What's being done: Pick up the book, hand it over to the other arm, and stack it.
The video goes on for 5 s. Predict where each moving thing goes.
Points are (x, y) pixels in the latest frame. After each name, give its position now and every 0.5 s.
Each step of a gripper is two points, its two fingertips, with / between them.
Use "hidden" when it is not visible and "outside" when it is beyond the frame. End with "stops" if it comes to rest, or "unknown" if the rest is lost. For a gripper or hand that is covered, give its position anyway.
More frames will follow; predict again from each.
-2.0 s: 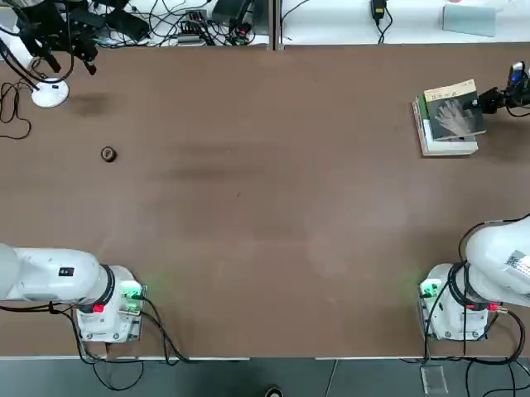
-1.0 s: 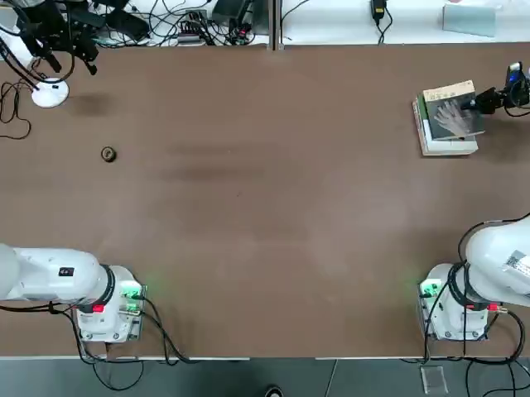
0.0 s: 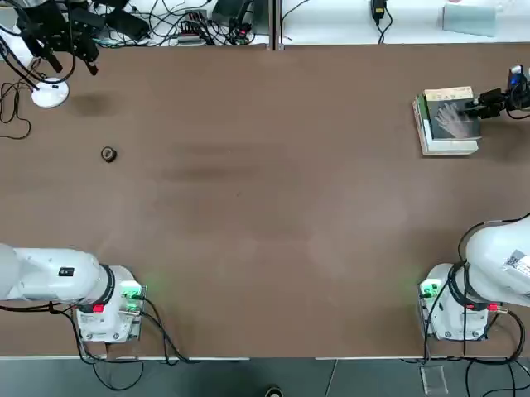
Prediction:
left gripper: (59, 72)/(94, 74) (59, 72)/(94, 74) (59, 72)/(94, 74) (59, 72)/(94, 74) (59, 72)/(94, 74) (59, 72)/(94, 74) (60, 72)/(95, 74) (60, 72)/(95, 74) (58, 67)/(94, 71) (57, 60)/(94, 65) (56, 55)/(92, 60)
right gripper: (458, 110)/(460, 114) (467, 103)/(469, 115) (471, 105)/(474, 117) (480, 102)/(483, 114) (490, 98)/(494, 110) (502, 90)/(509, 97) (495, 72)/(513, 74) (486, 65)/(508, 67) (480, 64)/(503, 67) stops

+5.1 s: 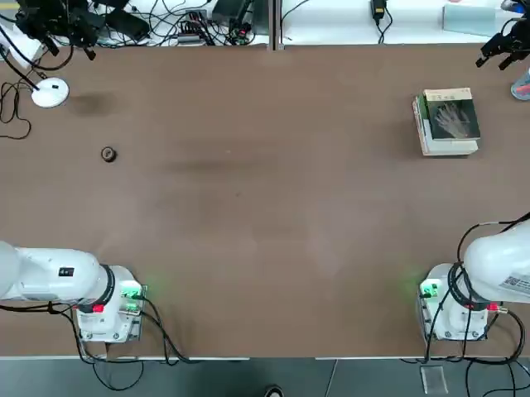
right gripper: (477, 66)/(500, 69) (475, 66)/(499, 69) (474, 67)/(497, 70) (467, 64)/(492, 68) (456, 59)/(483, 65) (453, 49)/(481, 56) (457, 43)/(487, 50) (470, 37)/(504, 43) (480, 36)/(517, 39) (487, 27)/(526, 30) (486, 23)/(526, 26)

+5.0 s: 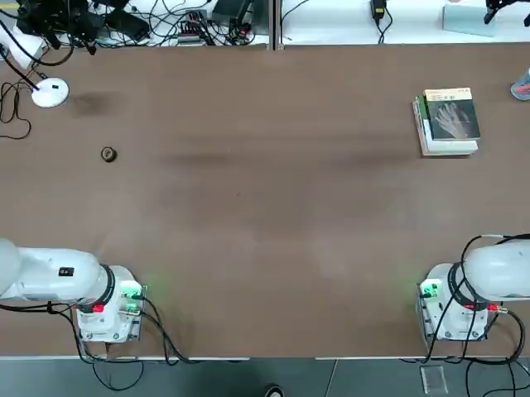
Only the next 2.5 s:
right gripper: (486, 23)/(526, 26) (486, 25)/(526, 27) (483, 27)/(524, 28) (479, 28)/(520, 27) stops

